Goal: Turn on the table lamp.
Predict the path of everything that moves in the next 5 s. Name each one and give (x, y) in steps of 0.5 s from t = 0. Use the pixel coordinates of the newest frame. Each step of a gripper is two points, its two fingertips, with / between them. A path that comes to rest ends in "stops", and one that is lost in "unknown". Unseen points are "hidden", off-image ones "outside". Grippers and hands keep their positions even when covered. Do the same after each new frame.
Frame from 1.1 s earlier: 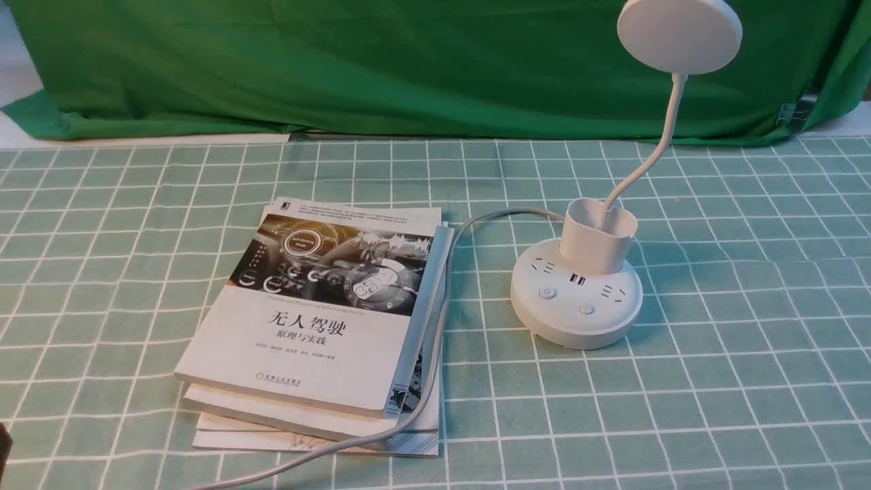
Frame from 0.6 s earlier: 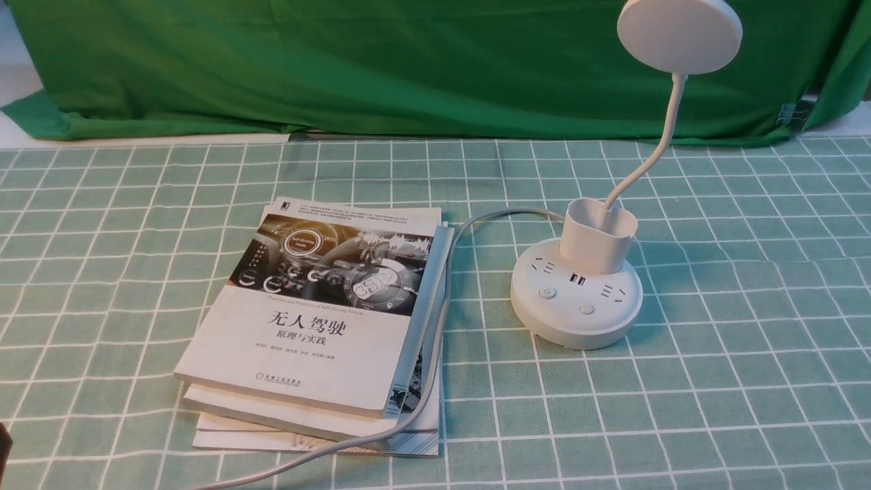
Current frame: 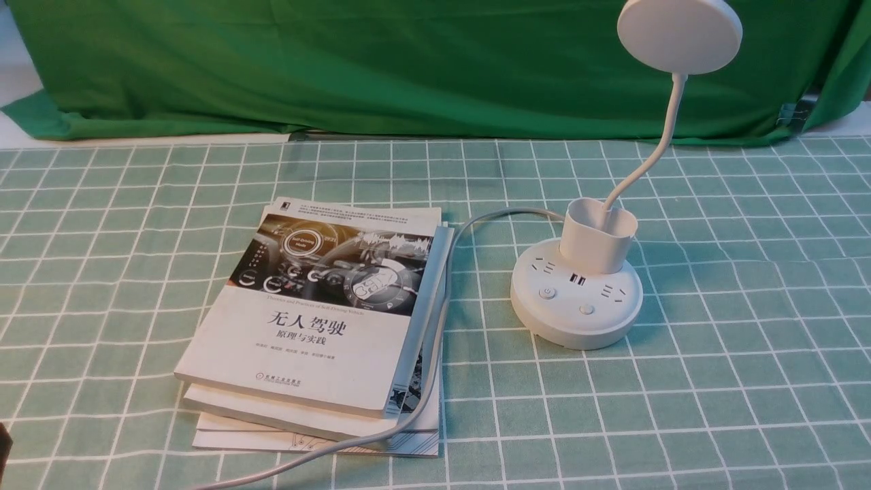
robot's right gripper: outside outside outside outside outside (671, 315)/(673, 314) (606, 295)/(608, 294) (592, 301)/(595, 300) (585, 302)/(587, 301) (582, 304)/(584, 303) (631, 274)/(634, 273)

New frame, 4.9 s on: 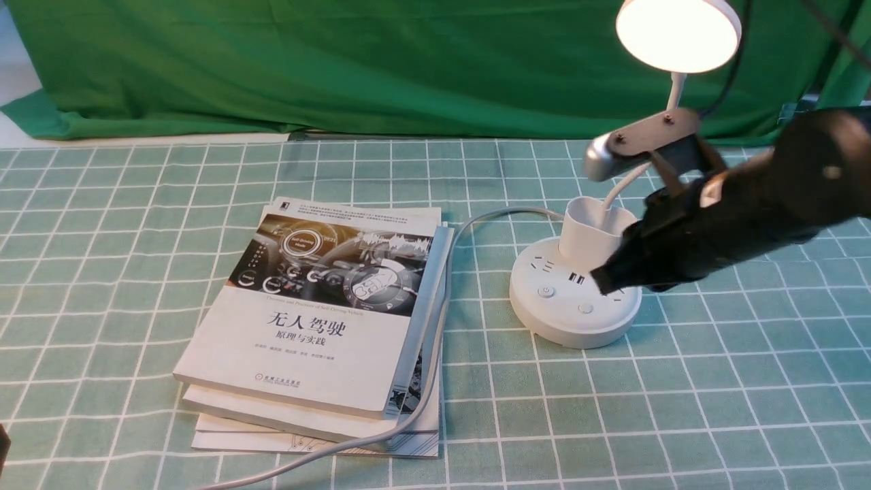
robot's right gripper: (614, 270)/(616, 269) (791, 325)/(797, 321) outside outside outside outside stops

